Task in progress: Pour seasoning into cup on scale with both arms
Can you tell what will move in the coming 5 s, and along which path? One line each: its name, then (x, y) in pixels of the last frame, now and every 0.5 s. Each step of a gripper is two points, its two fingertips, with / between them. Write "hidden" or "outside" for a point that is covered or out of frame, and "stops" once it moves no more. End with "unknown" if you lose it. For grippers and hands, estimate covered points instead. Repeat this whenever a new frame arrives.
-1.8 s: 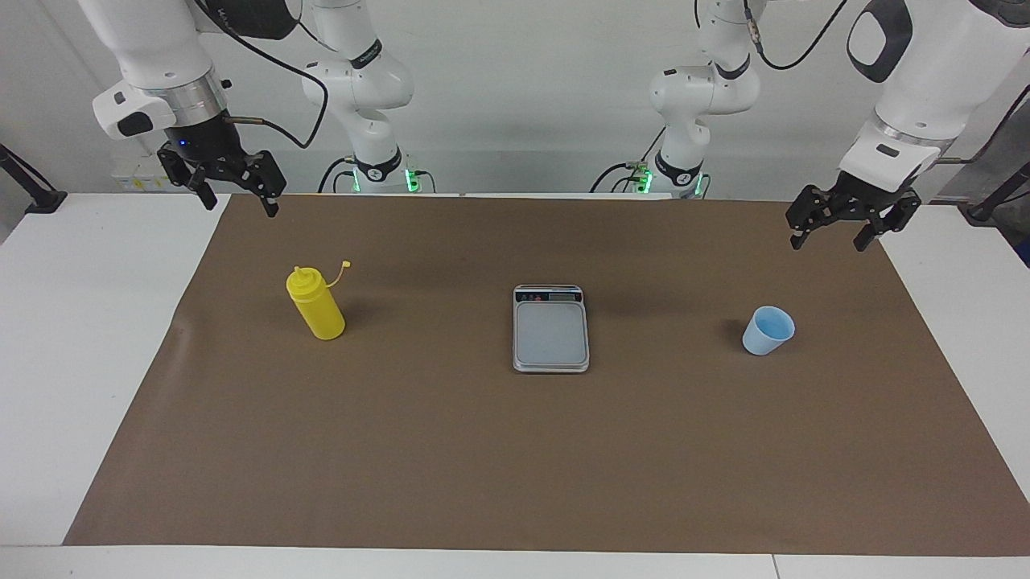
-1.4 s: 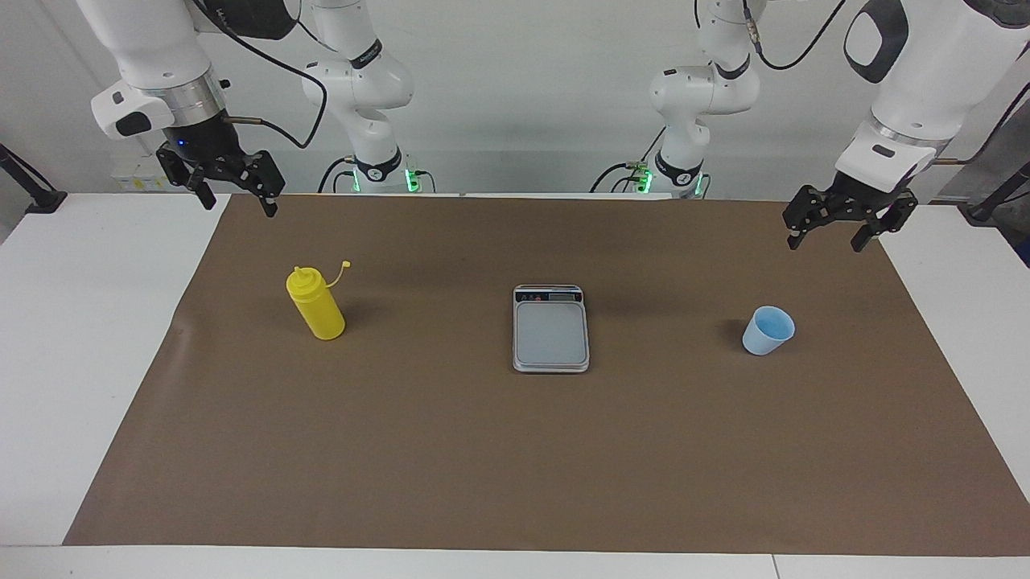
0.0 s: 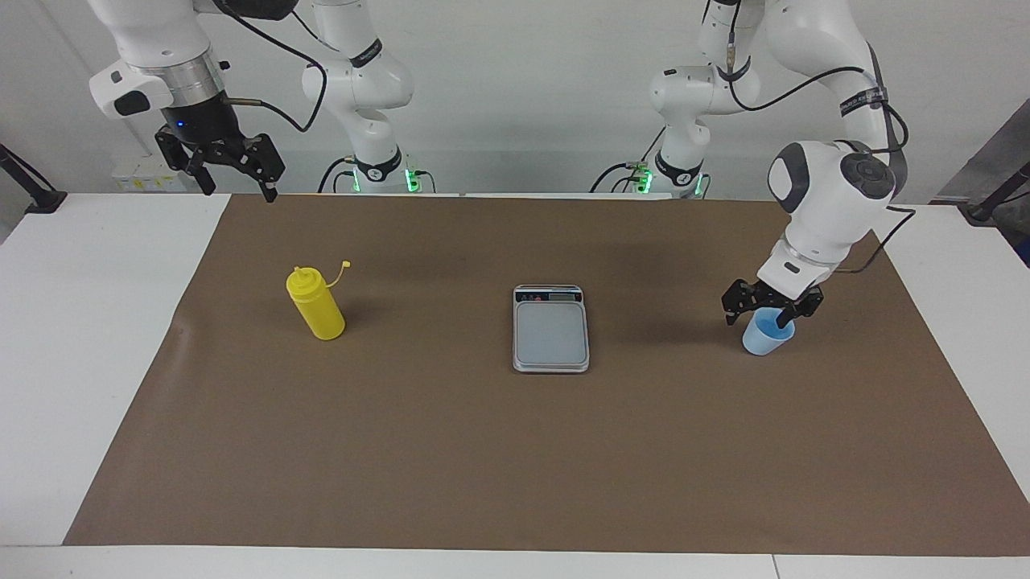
blue plastic cup: (768, 330) (768, 330) (768, 330) (768, 330) (767, 331) (765, 334) (768, 336) (752, 333) (692, 317) (590, 294) (566, 303)
robot's left gripper: (733, 320)/(779, 323) (727, 332)/(772, 335) (726, 331)/(771, 335) (719, 328)/(762, 331) (726, 331)/(754, 333) (733, 332)/(750, 333) (748, 332)/(750, 332) (748, 328)/(750, 328) (639, 313)/(641, 313) (569, 287)/(571, 286) (545, 307)/(547, 306)
robot's right gripper: (212, 191)/(270, 197) (206, 174)/(265, 181) stops

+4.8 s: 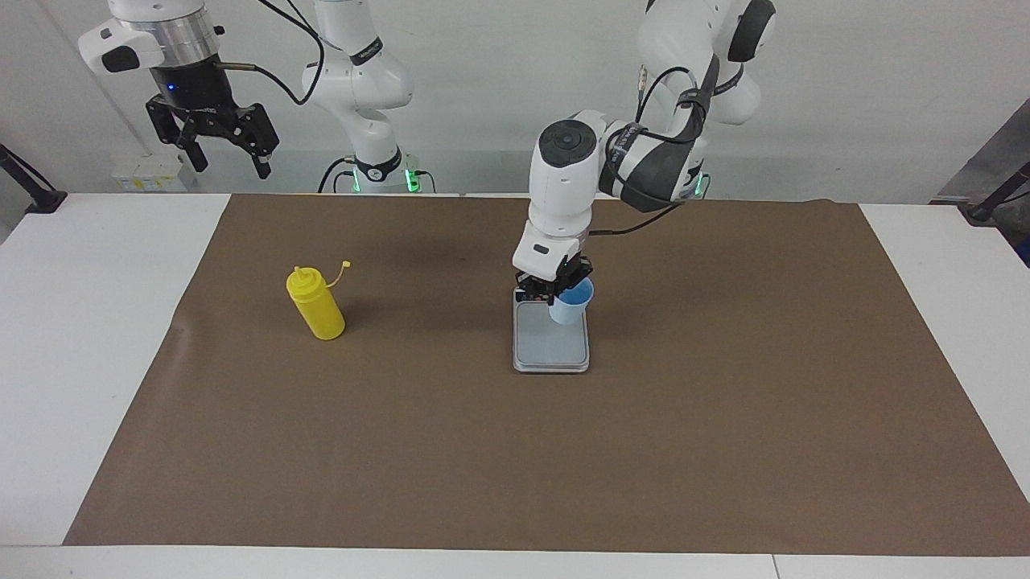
blue plastic cup: (570, 299) (562, 309) (558, 315) (557, 322) stops
robot's left gripper: (552, 298)/(554, 297) (542, 311)/(544, 311) (537, 318)/(539, 317) (536, 326)/(538, 326) (536, 328)/(537, 328) (534, 331)/(548, 327) (537, 329)/(552, 324) (536, 325)/(551, 320) (547, 319)/(563, 313) (637, 288)/(656, 283) (768, 259)/(789, 257)
robot's right gripper: (204, 167)/(263, 174) (204, 167)/(263, 174) (204, 167)/(263, 174) (204, 167)/(263, 174) (202, 167)/(261, 174) (203, 167)/(262, 174) (210, 172)/(270, 174) (212, 205)/(269, 193) (215, 224)/(266, 200) (223, 242)/(269, 211) (226, 245)/(271, 212)

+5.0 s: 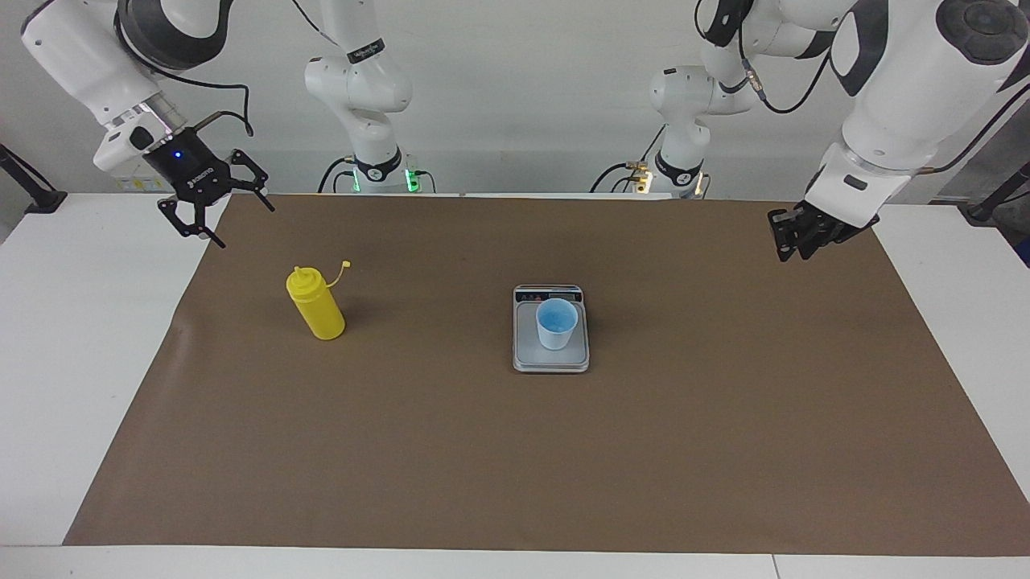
robot's left gripper: (775, 258)/(795, 256) (836, 255)/(856, 255) (810, 271)/(830, 271) (792, 264)/(823, 264) (788, 249)/(840, 248) (790, 238)/(844, 236) (796, 234)/(850, 230) (813, 232)/(863, 228) (805, 233)/(858, 229) stops
robot's right gripper: (226, 245)/(271, 212) (219, 250)/(261, 215) (240, 257)/(275, 220) (246, 264)/(276, 227) (257, 281)/(283, 244) (269, 299)/(291, 262) (286, 310)/(306, 274) (294, 312)/(316, 277) (300, 320)/(322, 284) (310, 323)/(332, 287) (316, 321)/(331, 296)

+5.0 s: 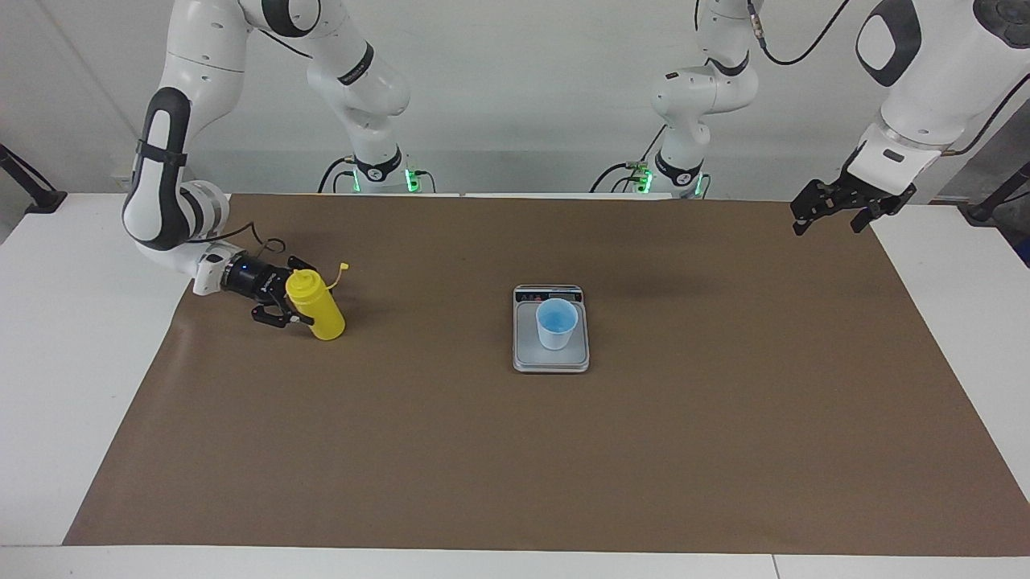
yellow squeeze bottle: (315, 304) (316, 304) (324, 310) (337, 314) (340, 315) (397, 334) (431, 332) (446, 328) (454, 325) (455, 320) (460, 311)
robot's right gripper: (316, 321)/(331, 296) (317, 320)/(331, 298) (326, 324)/(340, 303) (338, 330)/(352, 307) (373, 350)/(387, 329) (403, 353)/(417, 333) (433, 349)/(446, 329) (447, 346)/(458, 326) (453, 342)/(462, 323) (450, 337)/(460, 320) (455, 328)/(464, 312)

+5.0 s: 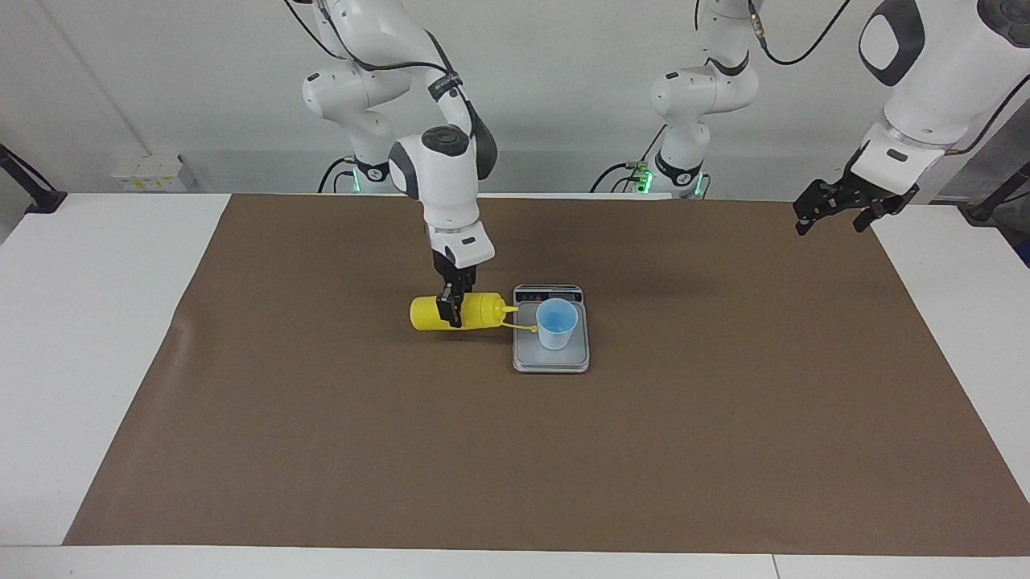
yellow squeeze bottle: (460, 310) (467, 302) (468, 296) (465, 291) (469, 288) (488, 283) (492, 285) (492, 286) (492, 286) (488, 290) (476, 299)
robot's right gripper: (456, 328)/(464, 311) (461, 318)/(469, 302) (464, 311)/(471, 296) (461, 306)/(468, 292) (471, 301)/(476, 289) (488, 296)/(490, 286) (489, 299)/(490, 290) (490, 300)/(490, 291) (490, 300)/(490, 291) (487, 303)/(489, 294) (475, 313)/(478, 304)

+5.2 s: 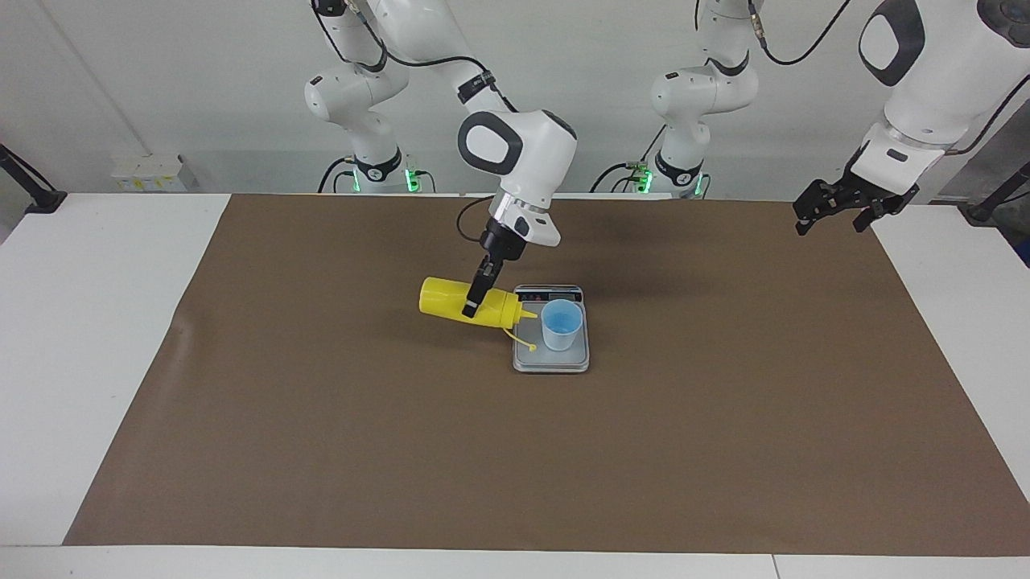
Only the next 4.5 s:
yellow squeeze bottle: (472, 302) (453, 314) (431, 322) (399, 322) (367, 318) (349, 312) (334, 303) (320, 295) (328, 298) (328, 302)
robot's right gripper: (468, 316)/(474, 307) (451, 329)/(461, 316) (425, 339)/(438, 325) (395, 339)/(411, 322) (355, 333)/(371, 315) (344, 328)/(359, 309) (323, 315)/(337, 297) (327, 305)/(341, 288) (330, 313)/(344, 295) (325, 320)/(342, 296)

